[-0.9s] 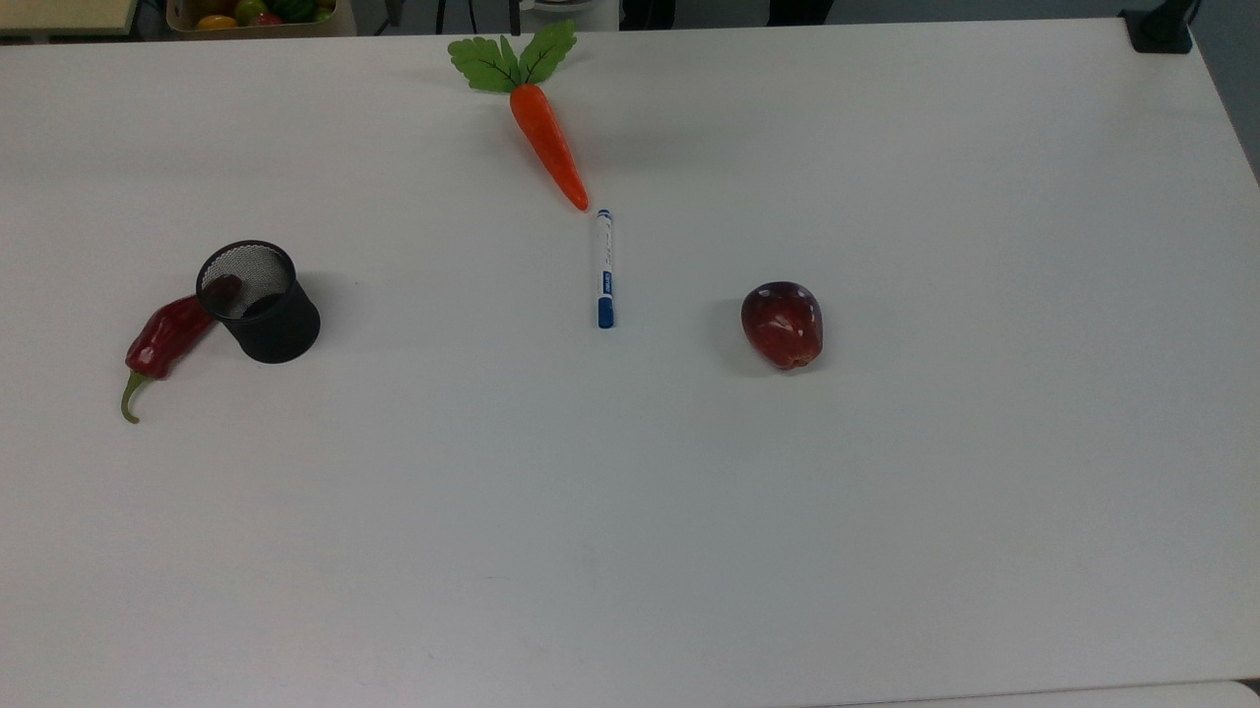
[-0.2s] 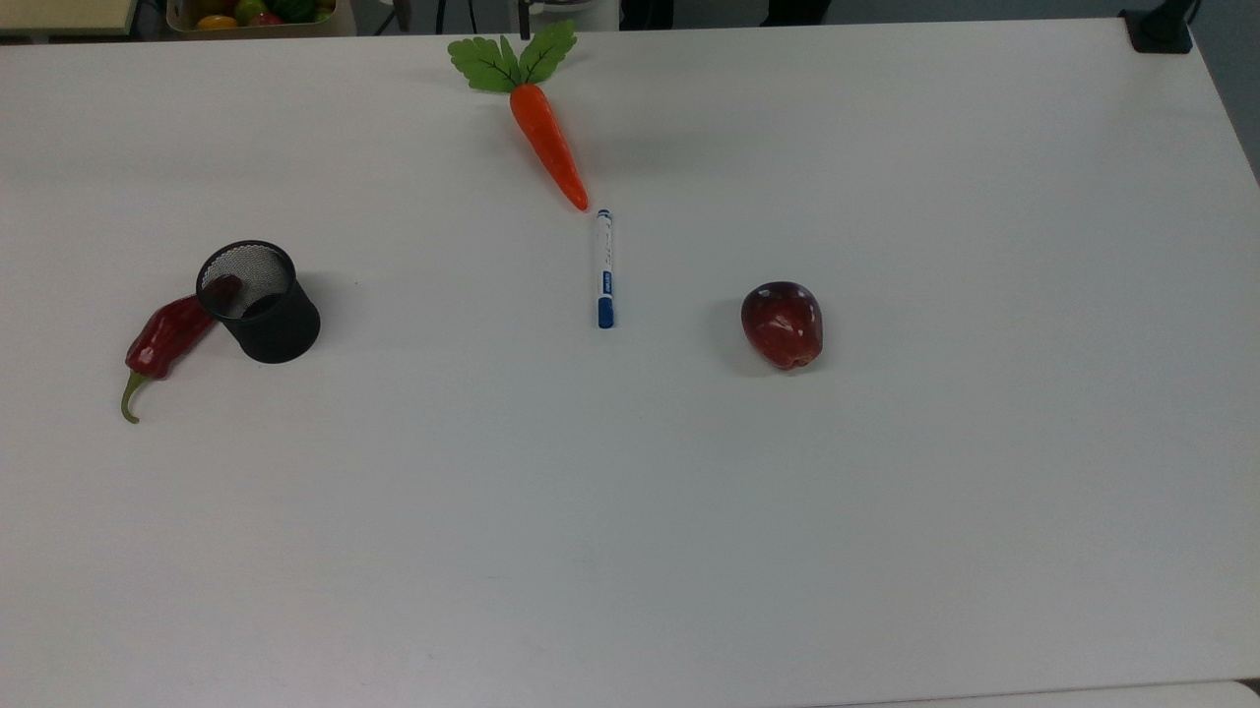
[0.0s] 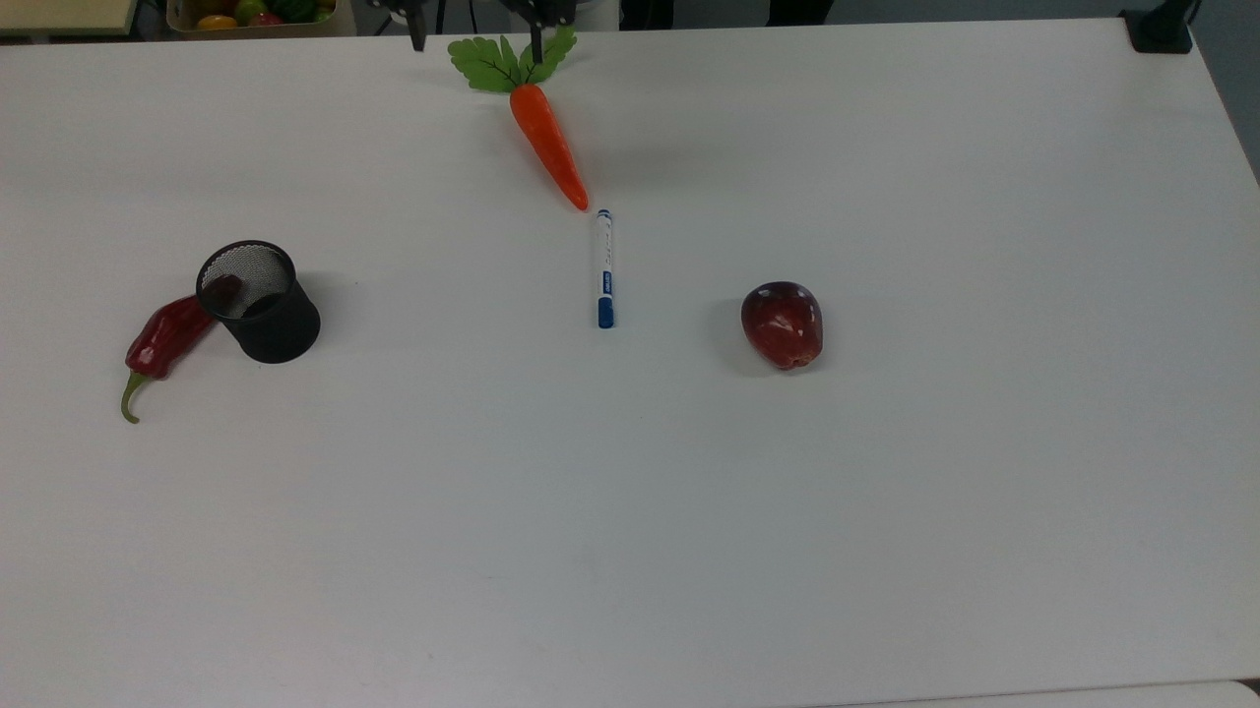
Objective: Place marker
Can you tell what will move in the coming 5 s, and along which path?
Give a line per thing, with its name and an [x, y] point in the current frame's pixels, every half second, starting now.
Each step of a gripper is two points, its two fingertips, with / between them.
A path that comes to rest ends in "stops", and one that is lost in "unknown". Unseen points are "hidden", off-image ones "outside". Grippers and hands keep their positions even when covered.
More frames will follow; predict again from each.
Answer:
blue and white marker: [604, 269] [604, 269] [604, 269] [604, 269] [604, 269] [604, 269] [604, 271] [606, 274] [606, 248] [526, 212] [387, 201]
gripper: [426, 46]/[533, 56] [508, 115]/[608, 126] [546, 180]/[637, 189] [553, 225]/[638, 236] [561, 264]/[638, 273] [580, 285]/[627, 290] [599, 289]/[615, 291] [600, 292]/[615, 294] [599, 270]/[615, 272] [543, 230]/[560, 233] [369, 209]/[387, 215]

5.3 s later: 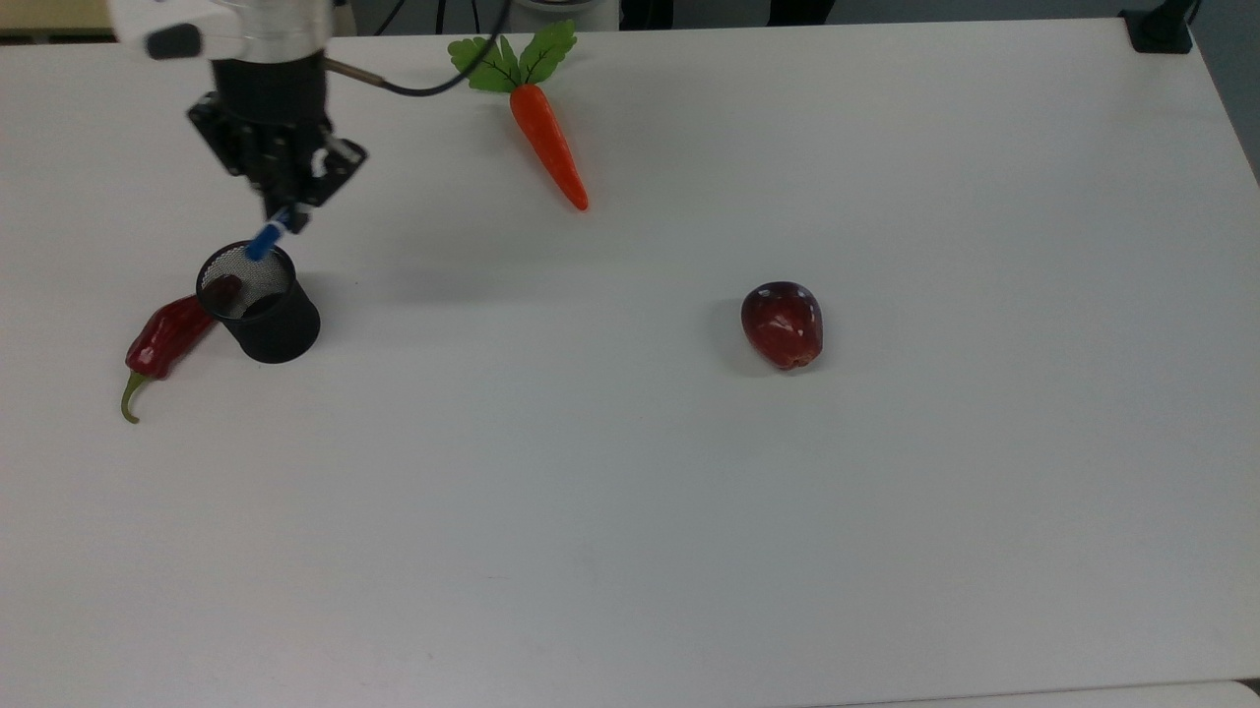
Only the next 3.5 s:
blue and white marker: [303, 203] [187, 246] [197, 295] [215, 302] [242, 304] stops
gripper: [278, 220]/[297, 227] [147, 257]/[165, 265] [172, 314]/[190, 321] [192, 318]/[210, 325] [175, 304]/[239, 331] [202, 305]/[296, 342] [364, 304]/[466, 330] [471, 176]/[574, 194]

